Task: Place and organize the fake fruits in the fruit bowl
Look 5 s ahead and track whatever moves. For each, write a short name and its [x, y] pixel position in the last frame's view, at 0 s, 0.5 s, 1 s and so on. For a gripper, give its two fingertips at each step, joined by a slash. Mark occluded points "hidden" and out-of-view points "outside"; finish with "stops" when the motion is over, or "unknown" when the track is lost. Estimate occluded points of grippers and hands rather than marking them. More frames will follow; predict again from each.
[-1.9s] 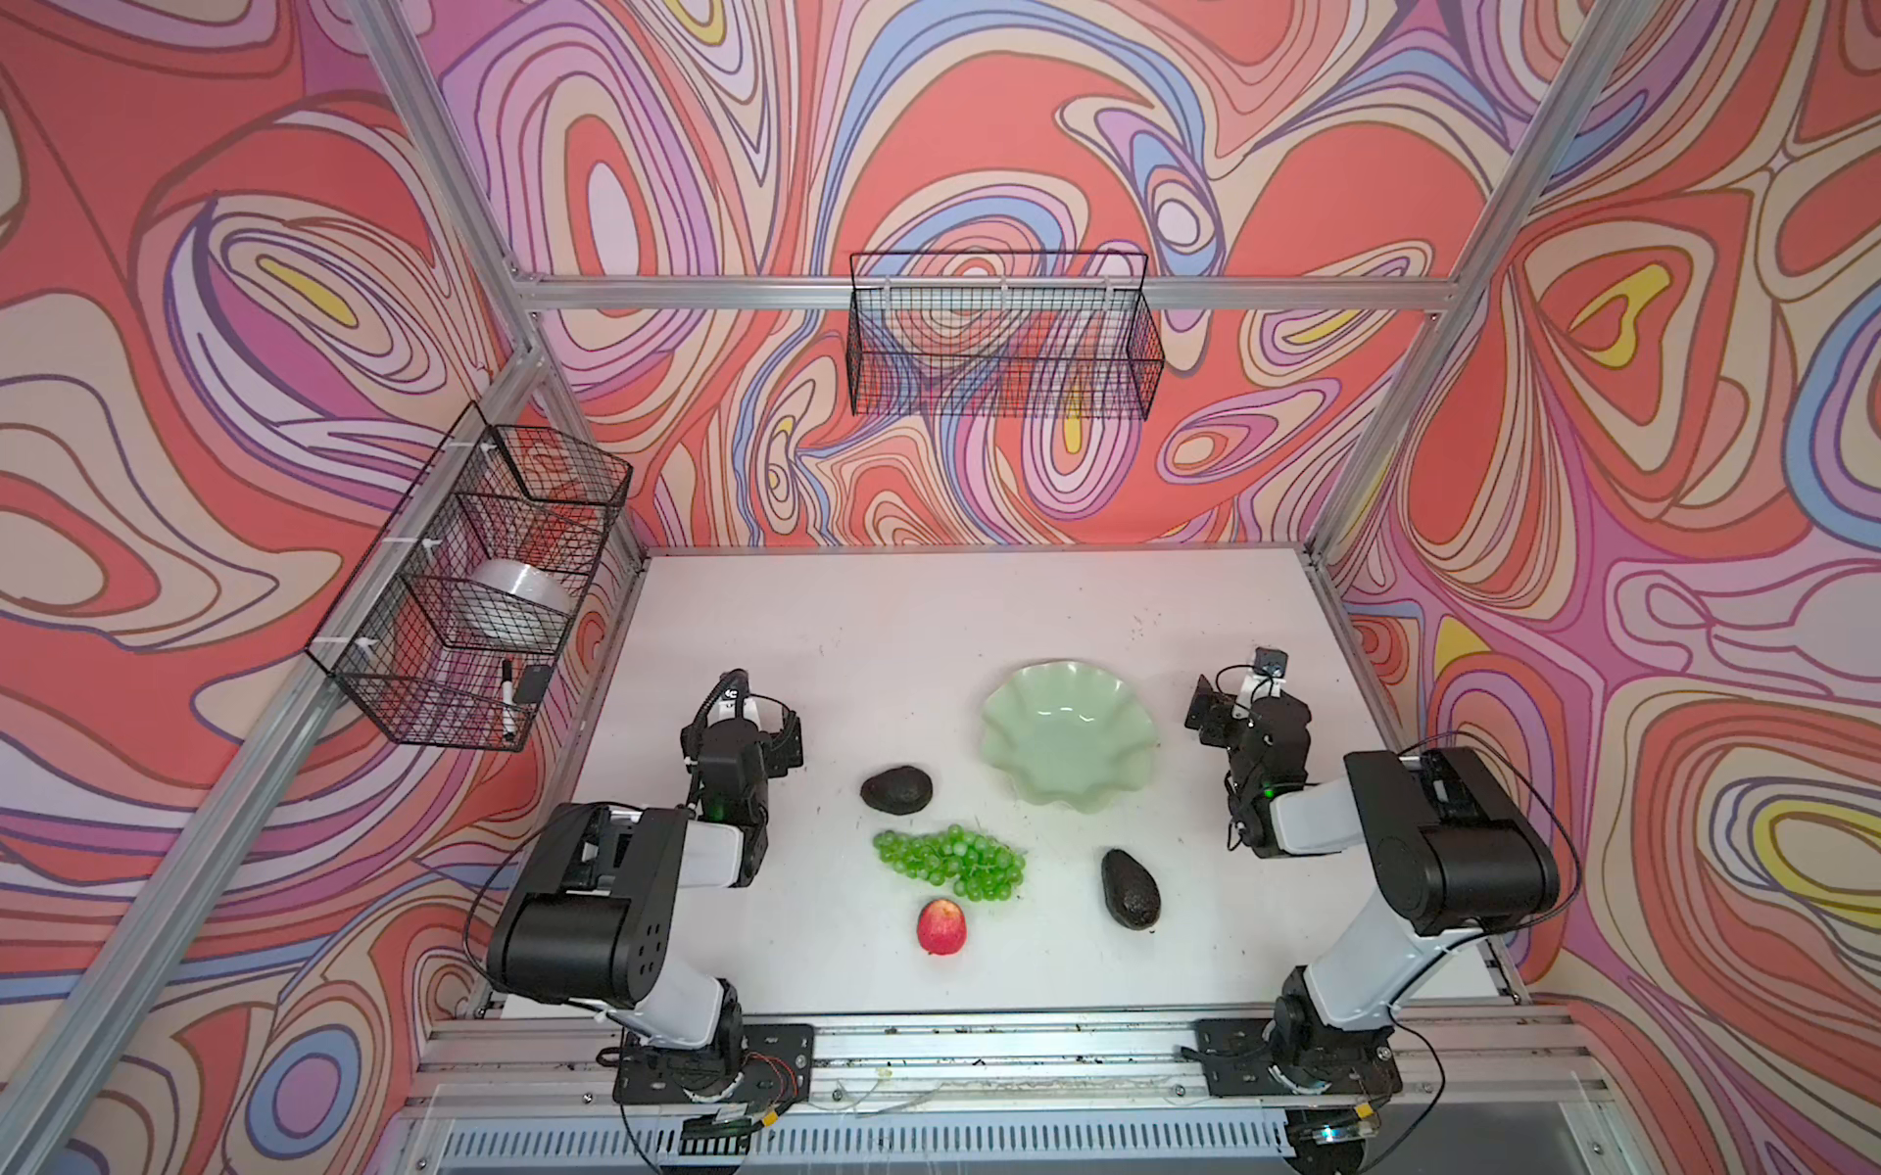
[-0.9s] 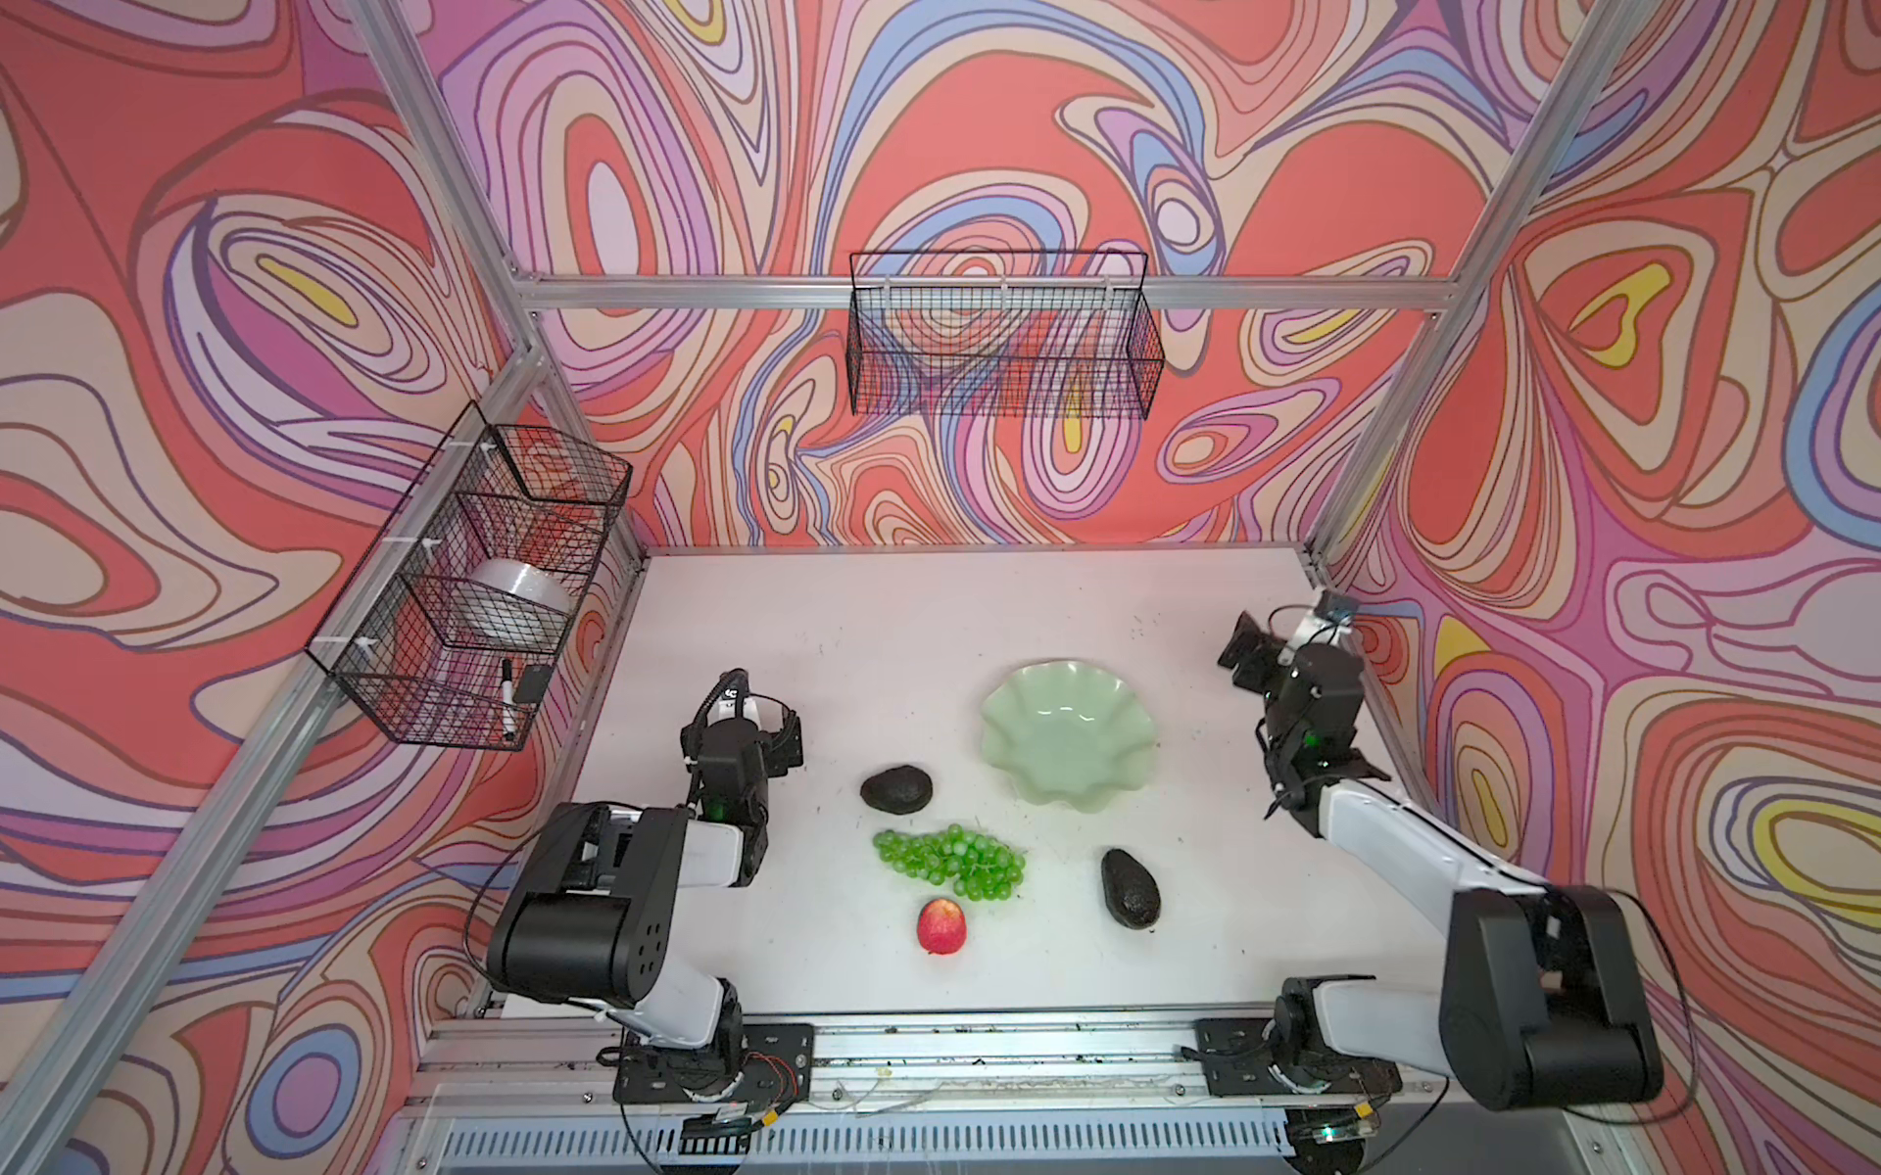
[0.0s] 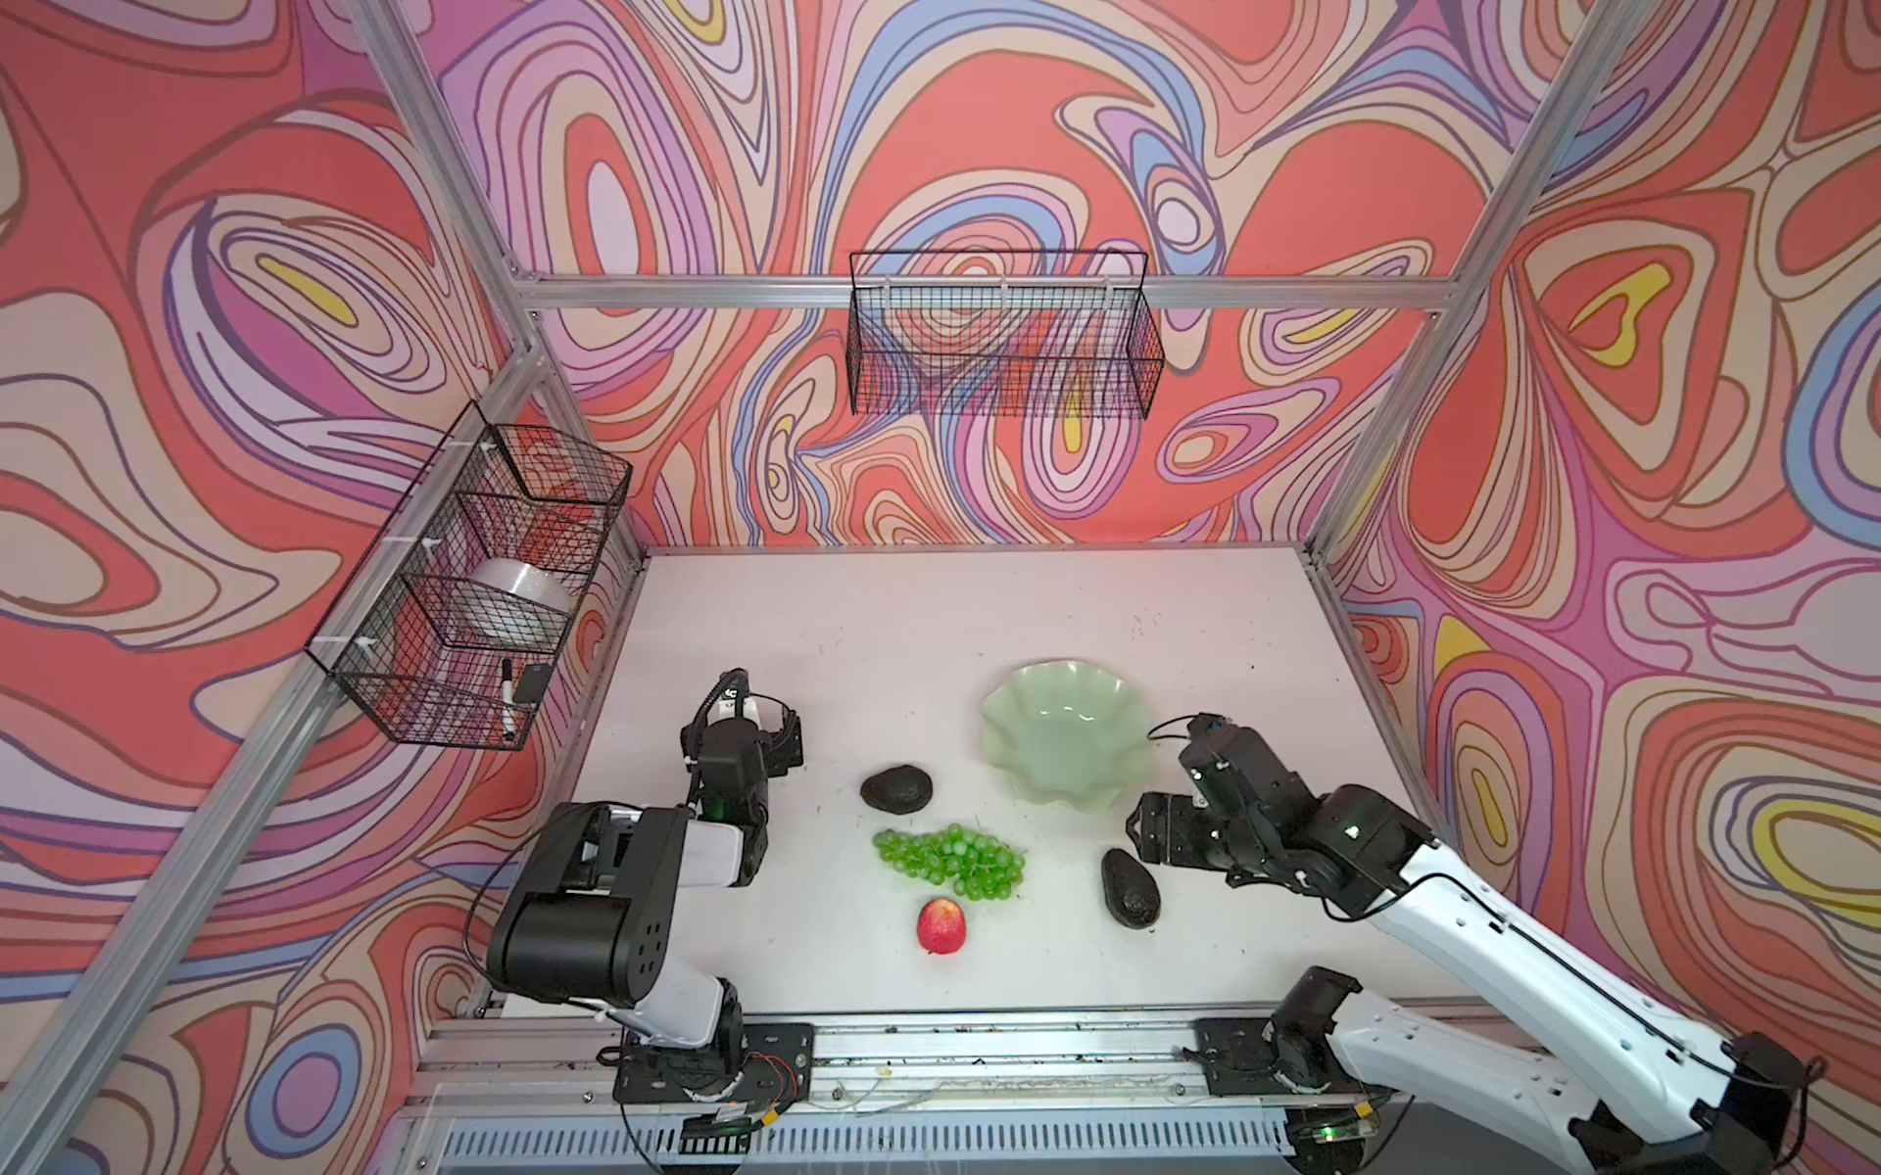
dark avocado: [1129, 887] [1126, 888] [1123, 890] [1095, 813] [1061, 717] [1043, 728] stops
right gripper: [1132, 852]/[1143, 796] [1110, 907]/[1127, 856] [1103, 905]/[1134, 871] [1079, 828]/[1106, 800] [1046, 731]/[1070, 705] [1029, 737]/[1058, 717] [1024, 742]/[1060, 719] [984, 813]/[1020, 785] [932, 907]/[964, 875] [921, 945]/[957, 915] [968, 887]/[998, 863]

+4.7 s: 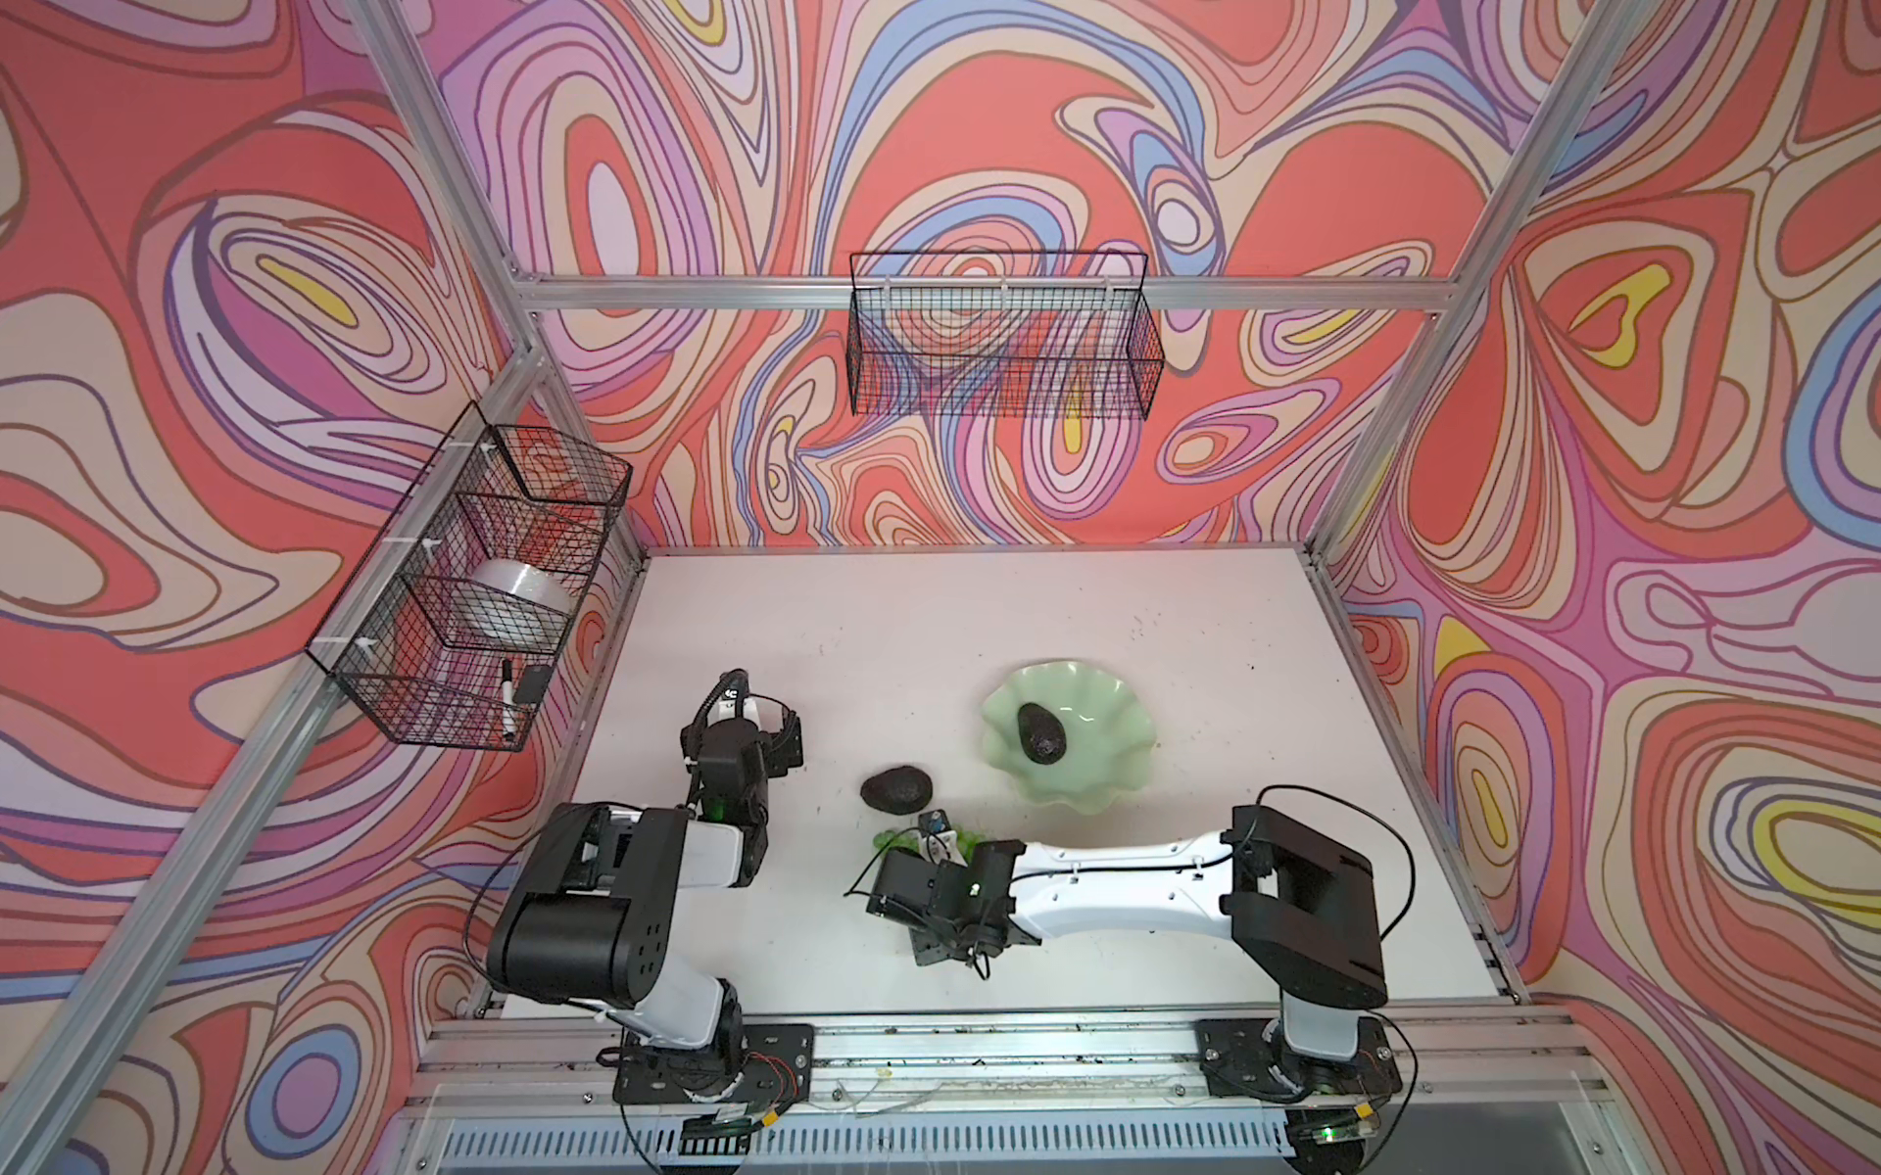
dark avocado: [896, 787] [896, 787] [896, 787] [896, 787] [896, 787] [896, 787] [896, 787] [896, 787] [896, 787] [938, 760] [1020, 702]
right gripper: [923, 943]/[955, 919] [998, 849]/[1027, 825] [1073, 755]/[1099, 731] [1067, 741]/[1097, 720] [1060, 736]/[1098, 711] [1021, 722]/[1046, 681] [935, 792]/[937, 740] [904, 813]/[907, 760] [897, 811]/[905, 766] [937, 781]/[945, 741] [1017, 723]/[1032, 684]

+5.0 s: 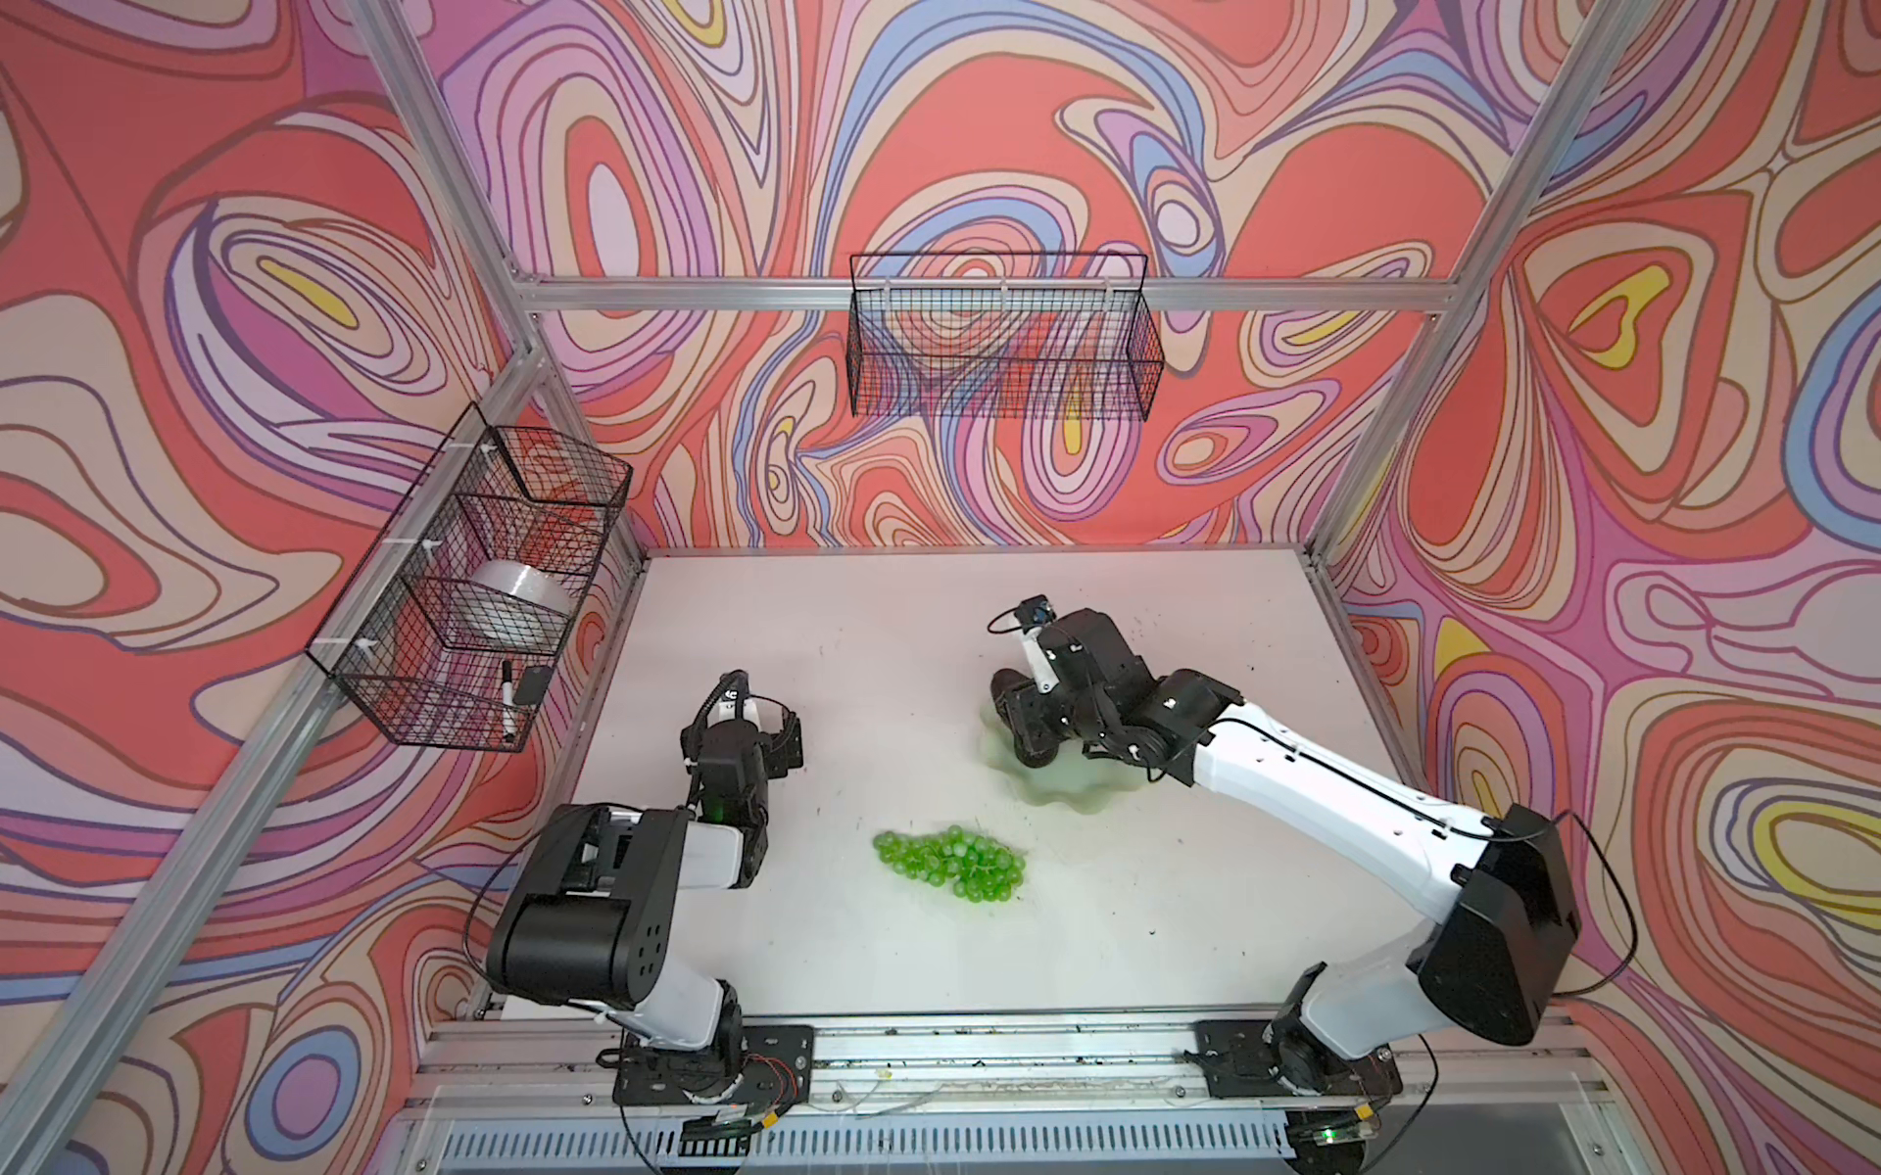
dark avocado: [1020, 702] [1064, 738] [1079, 758] [1076, 764] hidden [1076, 761] stops
green grape bunch: [952, 861] [952, 861] [952, 861] [952, 861] [952, 861] [952, 861] [952, 865] [951, 843] [996, 755] [1064, 707] [1064, 719]
right gripper: [1017, 723]/[1032, 684] [1050, 754]/[1076, 724] [1059, 771]/[1093, 745] [1036, 789]/[1078, 758] [976, 841]/[1008, 802] [948, 885]/[975, 837] [944, 888]/[965, 855] [945, 860]/[966, 833] [990, 768]/[1013, 743] [1057, 719]/[1082, 698] [1050, 729]/[1084, 708]

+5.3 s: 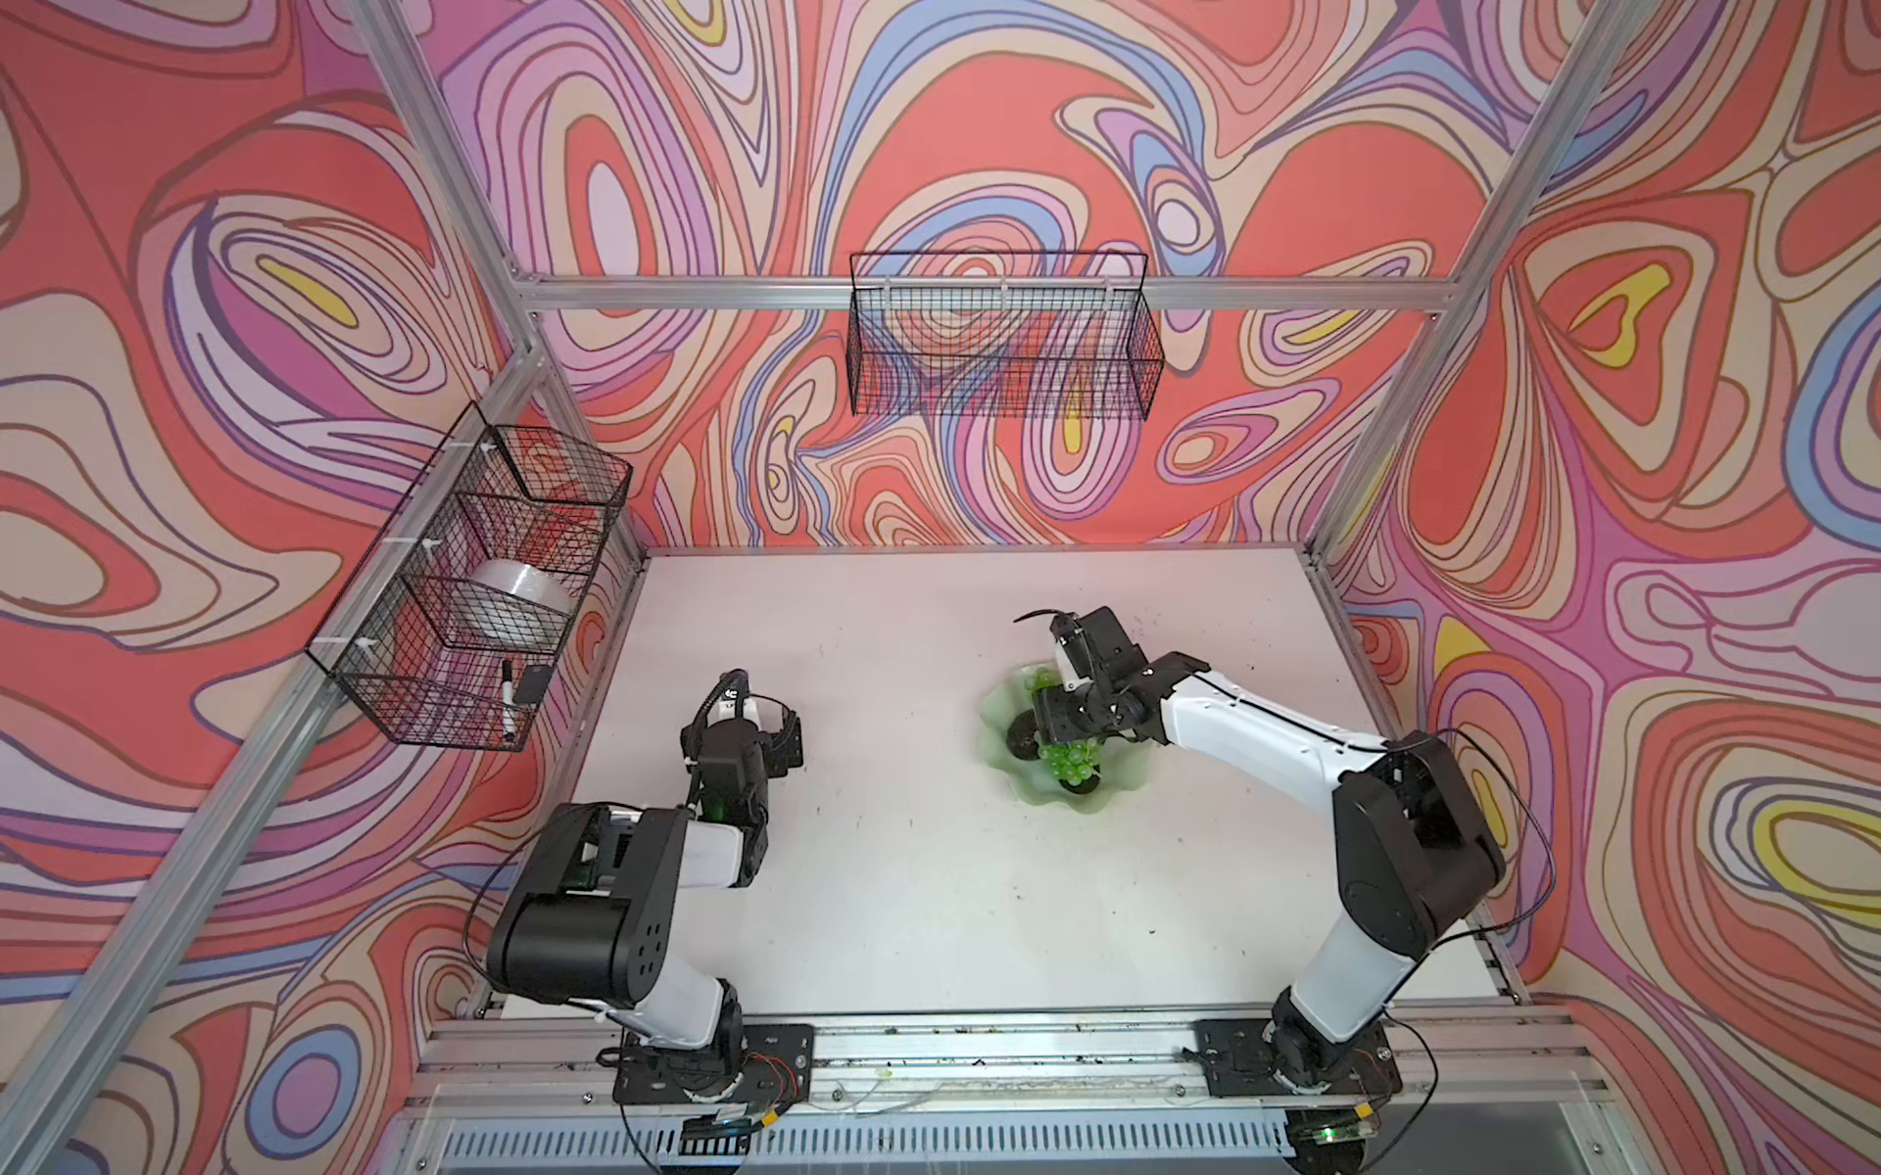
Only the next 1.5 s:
right gripper: [1046, 734]/[1085, 714] [1111, 652]/[1181, 661] [1188, 696]/[1275, 708] [1190, 687]/[1282, 702]

